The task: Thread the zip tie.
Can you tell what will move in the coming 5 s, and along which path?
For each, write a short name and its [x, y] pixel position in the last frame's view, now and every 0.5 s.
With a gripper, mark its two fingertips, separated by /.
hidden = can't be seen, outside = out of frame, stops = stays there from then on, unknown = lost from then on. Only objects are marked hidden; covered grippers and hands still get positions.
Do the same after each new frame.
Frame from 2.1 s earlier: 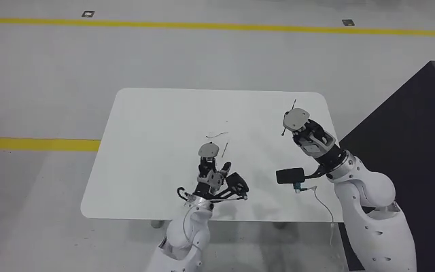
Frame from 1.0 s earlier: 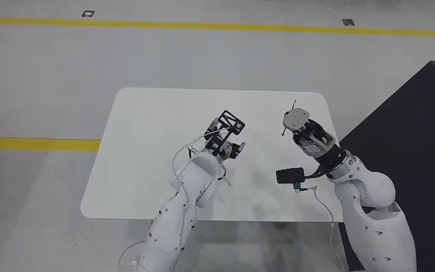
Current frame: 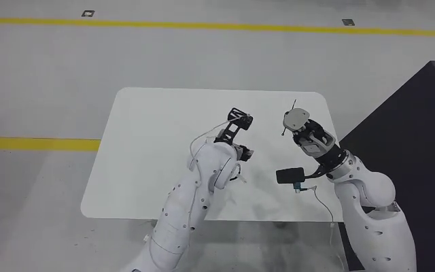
robot's left gripper: [219, 135]/[255, 154] [218, 139]/[253, 155] [211, 143]/[243, 153] [215, 147]/[241, 155] [218, 151]/[236, 156] [222, 153]/[234, 156] [223, 154]/[230, 156] [224, 156]/[225, 156] [217, 159]/[218, 159] [206, 165]/[207, 166] [200, 167]/[211, 169]

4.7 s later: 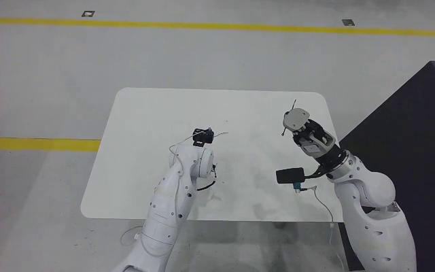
robot's left gripper: [205, 167]/[206, 167] [196, 164]/[214, 168] [196, 160]/[215, 163] [186, 157]/[205, 161] [190, 161]/[206, 166] [191, 162]/[206, 166] [195, 160]/[210, 164] [201, 162]/[208, 164] [205, 163]/[205, 163] [199, 161]/[211, 165] [202, 163]/[209, 166]

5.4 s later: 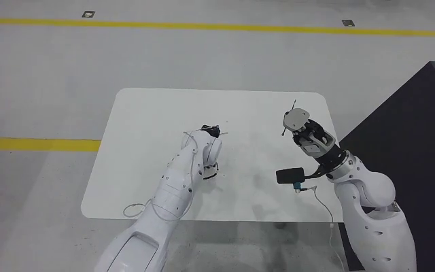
black zip tie: hidden hidden hidden [238, 136] [246, 129] [250, 130] [252, 133] [255, 136] [258, 139] [260, 142] [262, 144]
black zip tie: [289, 118] [289, 118] [289, 118] [286, 120] [278, 123] [271, 127] [267, 134] [262, 143] [258, 151] [256, 154] [256, 154]
robot's left gripper: [205, 165]/[206, 165] [205, 160]/[206, 160] [221, 146]/[221, 146] [237, 131]/[237, 131] [249, 126]/[249, 126] [249, 126]/[249, 126] [259, 129]/[259, 129] [260, 134]/[260, 134] [260, 138]/[261, 138] [262, 140]/[263, 140] [263, 141]/[263, 141]
robot's right gripper: [284, 114]/[284, 113] [284, 114]/[284, 113] [284, 114]/[284, 113] [285, 112]/[285, 112] [270, 121]/[270, 121] [270, 121]/[270, 121] [254, 145]/[254, 144] [249, 155]/[249, 154] stops

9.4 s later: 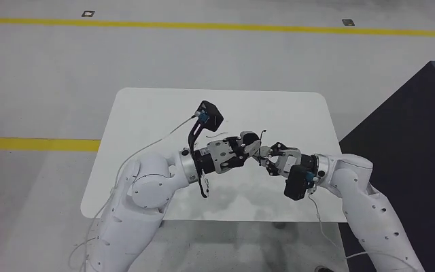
black zip tie: [261, 147] [261, 148] [261, 148] [262, 149] [262, 150] [262, 151] [257, 140] [249, 128] [254, 122] [259, 117] [268, 126]
black zip tie: [256, 155] [256, 157] [256, 158] [255, 160] [255, 163] [254, 165] [254, 154] [274, 133] [281, 128] [288, 123] [285, 125]
robot's left gripper: [261, 142]/[262, 142] [261, 142]/[261, 143] [262, 144]/[263, 145] [262, 144]/[263, 145] [263, 146]/[263, 147] [263, 147]/[263, 147] [257, 136]/[258, 136] [250, 124]/[250, 124] [250, 124]/[250, 124] [258, 114]/[259, 114] [268, 121]/[269, 122]
robot's right gripper: [248, 155]/[248, 154] [249, 155]/[249, 155] [248, 159]/[248, 158] [245, 163]/[245, 162] [243, 166]/[243, 165] [243, 167]/[243, 166] [246, 155]/[246, 154] [268, 130]/[268, 129] [269, 129]/[269, 129] [282, 119]/[282, 119] [281, 120]/[281, 120]

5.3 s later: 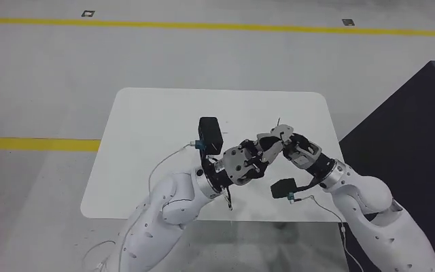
black zip tie: [283, 146] [281, 141] [279, 158] [279, 159] [277, 158] [277, 159] [276, 159] [275, 161] [277, 163] [281, 167] [282, 169]
black zip tie: [275, 134] [272, 139] [271, 157] [274, 154] [274, 154] [274, 154] [274, 154] [274, 153] [274, 153] [275, 156] [275, 156]
robot's left gripper: [283, 141]/[284, 141] [281, 136]/[282, 137] [281, 155]/[281, 156] [281, 157]/[281, 157] [278, 154]/[278, 155] [275, 155]/[275, 155] [276, 157]/[276, 157] [276, 157]/[277, 157] [277, 160]/[277, 161] [282, 166]/[282, 167] [282, 167]/[282, 168]
robot's right gripper: [270, 131]/[270, 131] [264, 138]/[265, 138] [264, 155]/[264, 155] [267, 152]/[267, 152] stops

